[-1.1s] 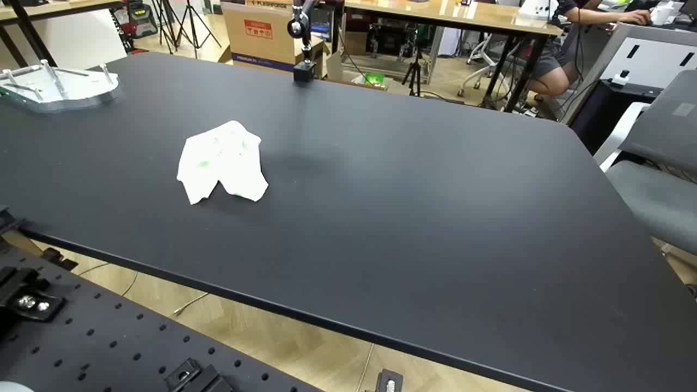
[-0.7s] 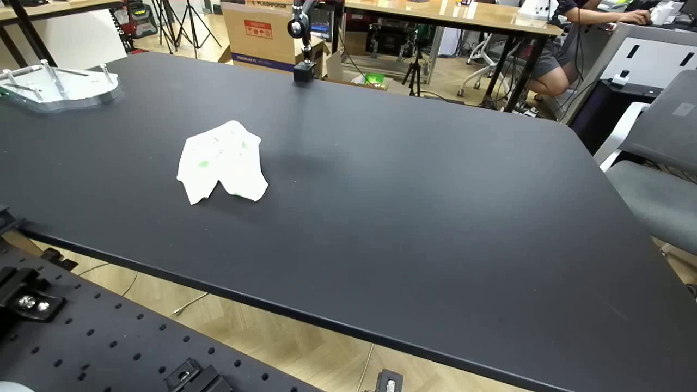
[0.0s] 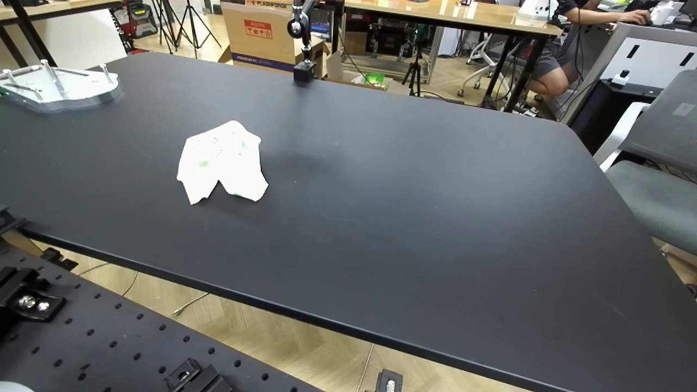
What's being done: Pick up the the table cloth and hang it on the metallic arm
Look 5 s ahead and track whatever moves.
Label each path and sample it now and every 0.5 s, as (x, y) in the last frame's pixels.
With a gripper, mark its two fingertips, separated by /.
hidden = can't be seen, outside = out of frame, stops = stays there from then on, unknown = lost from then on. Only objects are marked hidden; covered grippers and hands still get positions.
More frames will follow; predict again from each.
white patterned cloth: (222, 161) (222, 161) (222, 161) (222, 161) (222, 161) (221, 159) (225, 151) (228, 127) (236, 79) (258, 28) (270, 12)
black two-finger gripper: outside outside (163, 76)/(236, 88) (184, 110)/(246, 116) (179, 163)/(235, 169) (195, 165)/(226, 172) (217, 154)/(227, 157) (222, 116)/(230, 117) (222, 81)/(230, 82) outside outside

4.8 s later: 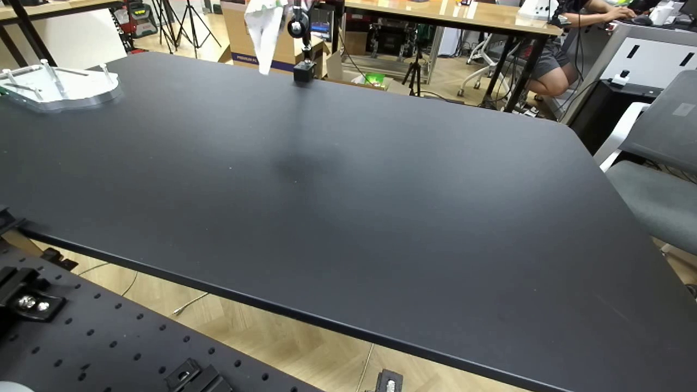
white patterned cloth: (267, 13) (276, 12) (285, 10) (282, 6) (286, 17) (289, 20) (292, 22) (295, 25) (296, 28) (297, 31) (300, 38)

